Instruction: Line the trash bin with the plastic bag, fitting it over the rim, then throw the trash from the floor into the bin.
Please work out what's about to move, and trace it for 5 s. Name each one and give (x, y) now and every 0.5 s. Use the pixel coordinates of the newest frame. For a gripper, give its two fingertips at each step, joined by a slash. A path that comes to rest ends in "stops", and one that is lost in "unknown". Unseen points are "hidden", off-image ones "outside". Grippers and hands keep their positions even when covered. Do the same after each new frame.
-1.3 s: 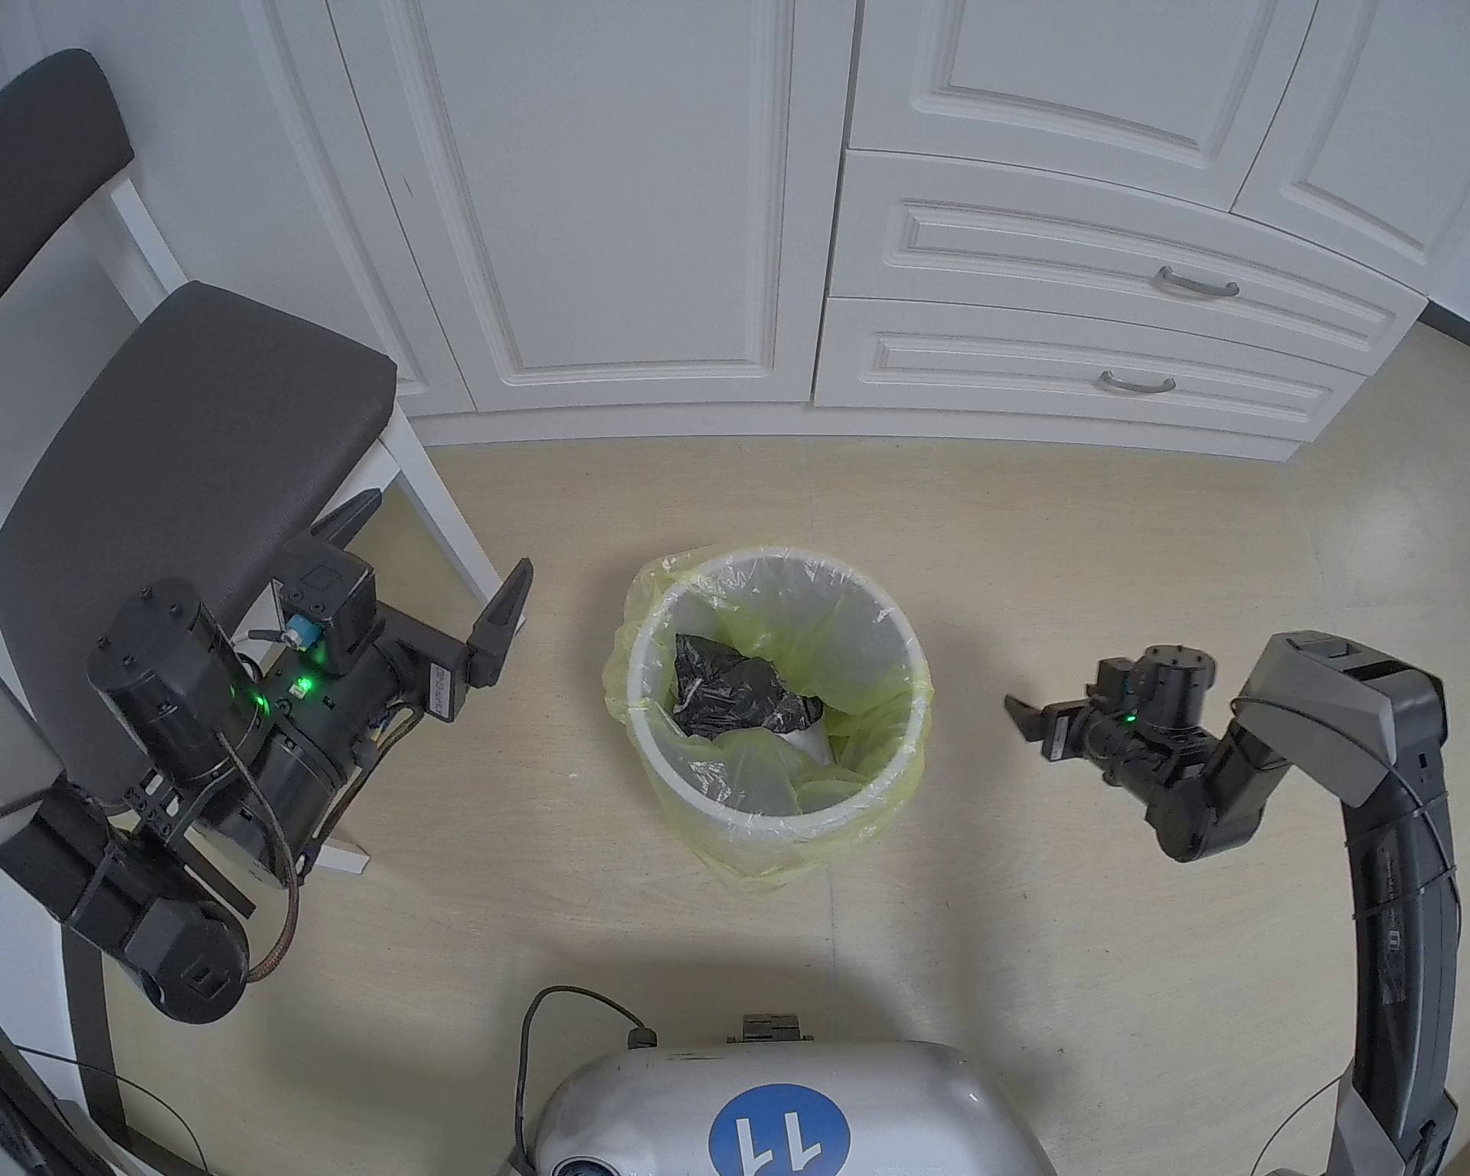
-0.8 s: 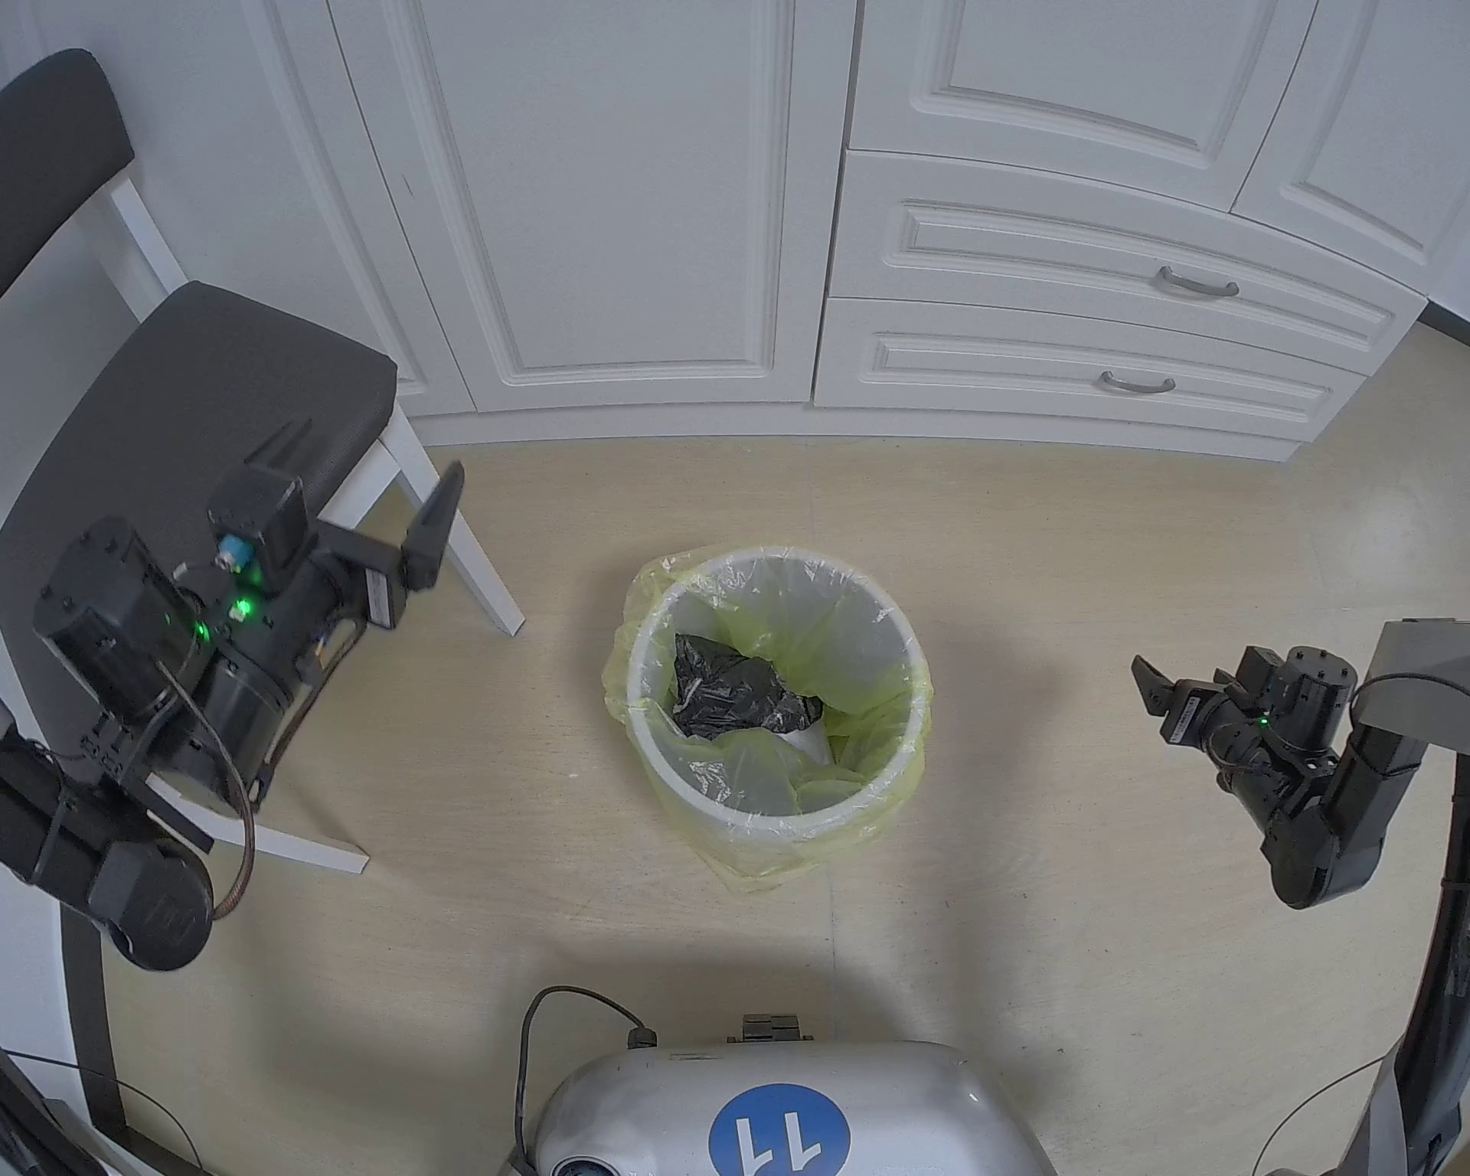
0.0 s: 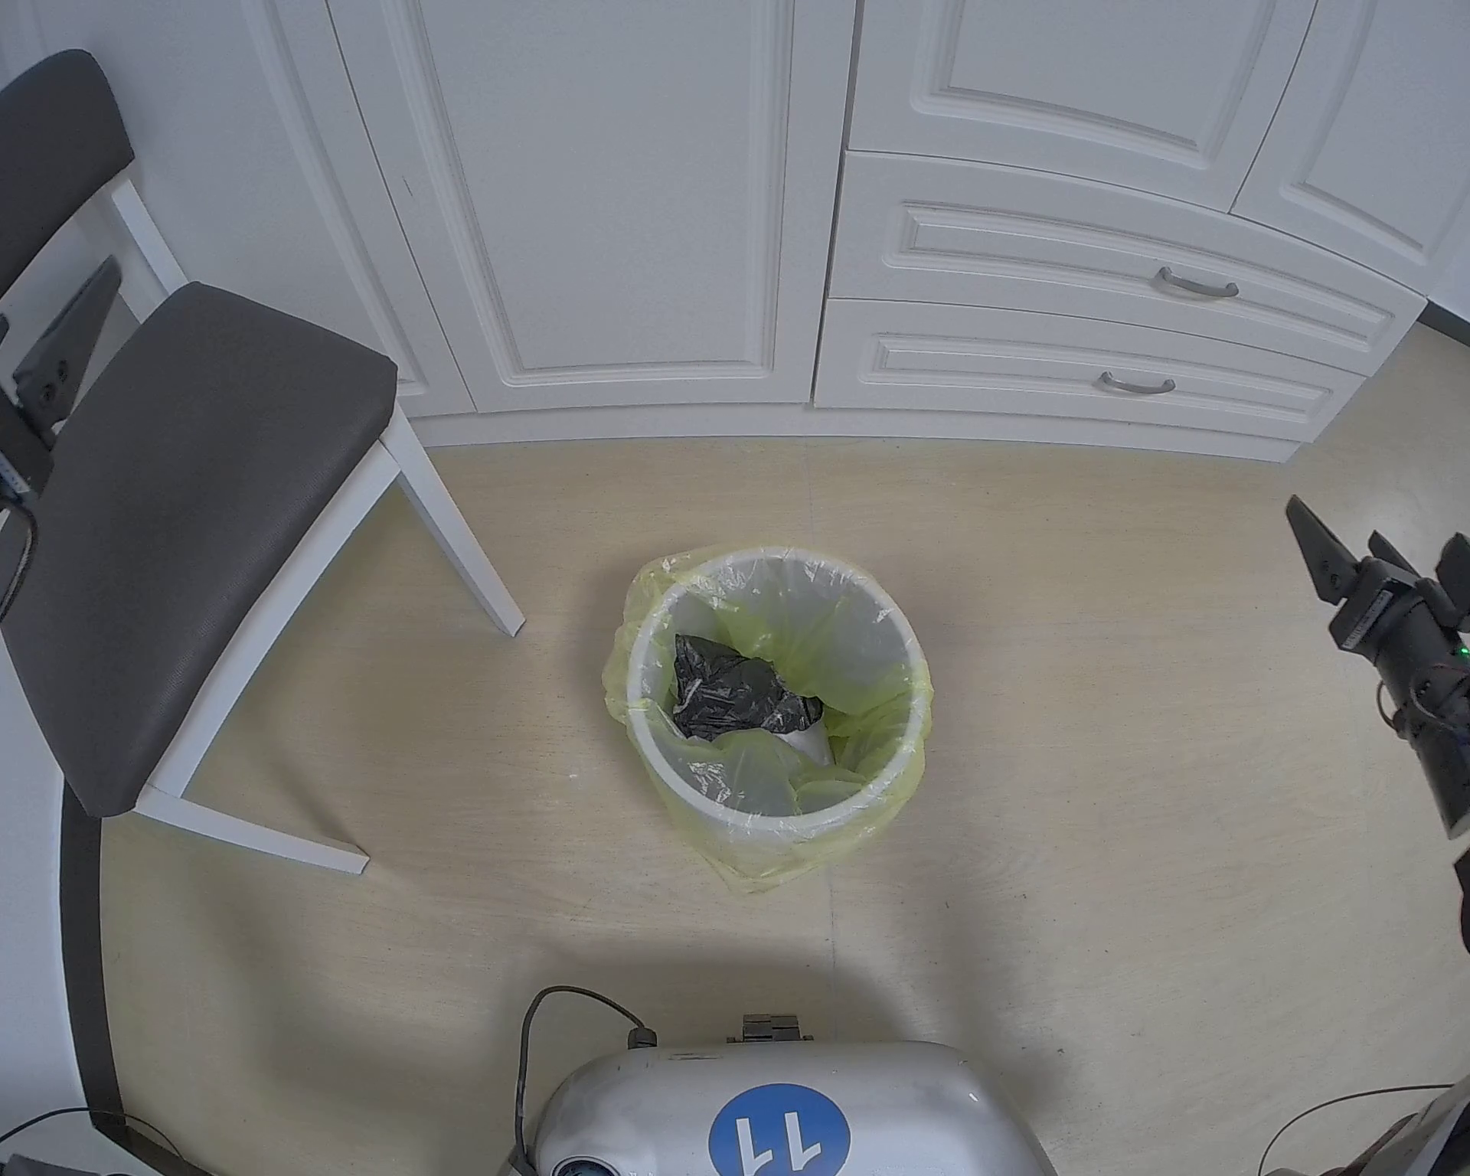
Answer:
robot's left gripper: outside/(103, 272) outside outside outside outside outside outside (9, 939)/(107, 990) (36, 963)/(138, 1014) stops
robot's right gripper: (1294, 511)/(1372, 544) (1455, 601)/outside outside outside outside outside outside outside outside (1453, 915)/outside (1393, 974)/(1467, 931)

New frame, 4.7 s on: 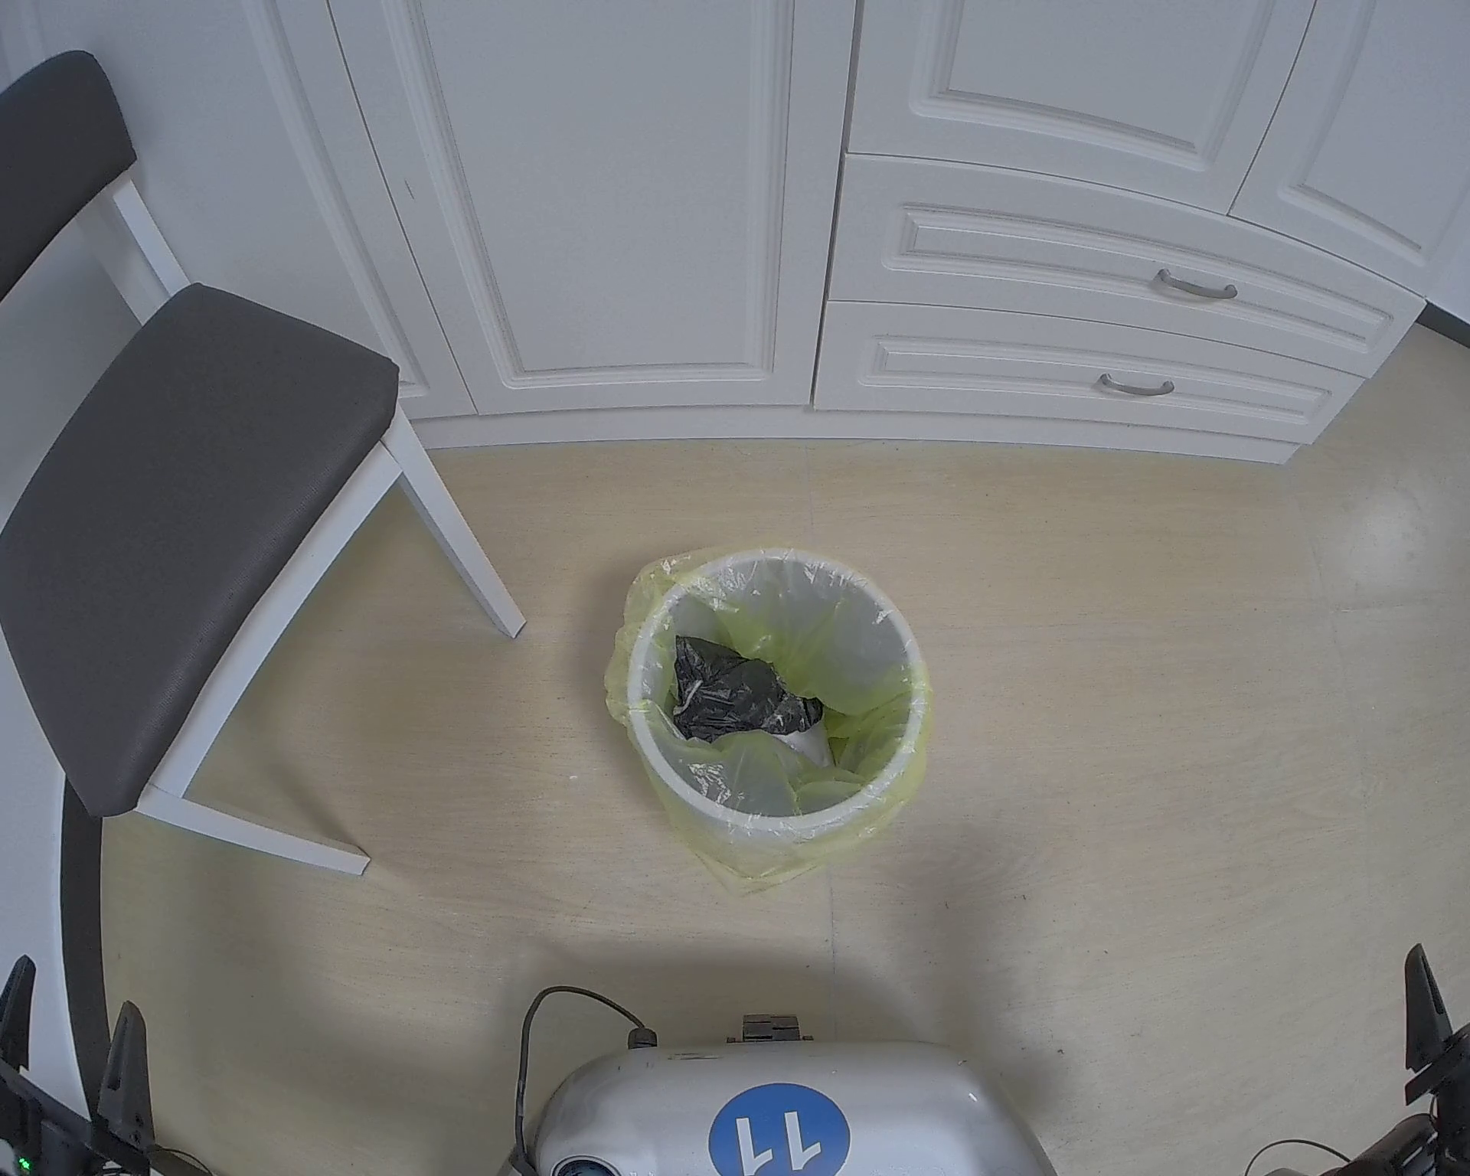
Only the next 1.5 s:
robot's left gripper: (32, 966)/(132, 1010) (50, 975)/(154, 1028) (97, 1000)/(206, 1077) (72, 989)/(182, 1052)
robot's right gripper: (1413, 954)/outside (1365, 1004)/(1445, 955) stops

